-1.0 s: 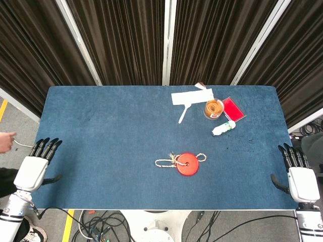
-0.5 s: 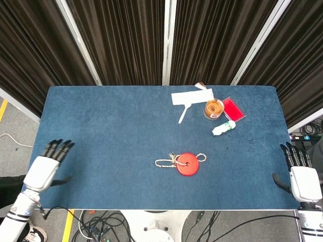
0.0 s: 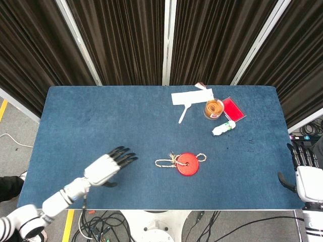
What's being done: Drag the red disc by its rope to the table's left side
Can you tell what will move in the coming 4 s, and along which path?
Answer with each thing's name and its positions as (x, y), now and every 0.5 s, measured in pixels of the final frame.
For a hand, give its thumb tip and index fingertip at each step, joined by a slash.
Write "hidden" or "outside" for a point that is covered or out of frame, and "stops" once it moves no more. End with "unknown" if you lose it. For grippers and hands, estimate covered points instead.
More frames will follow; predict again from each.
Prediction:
red disc with rope: (187, 164) (187, 164) (187, 164) (176, 167) (166, 169) (141, 163) (101, 145) (89, 143) (89, 143)
left robot hand: (117, 184)/(138, 158) (143, 185)/(167, 164) (145, 182)/(166, 163) (143, 179)/(163, 162) (130, 164)/(140, 155) (84, 143)/(89, 136) (28, 130)/(32, 122) (35, 129)/(41, 121) (82, 148)/(91, 134)
right robot hand: (279, 172)/(288, 143) (282, 172)/(292, 143) (284, 172)/(294, 144) (283, 172)/(293, 144) (283, 172)/(293, 144) (282, 173)/(291, 145) (280, 173)/(288, 145) stops

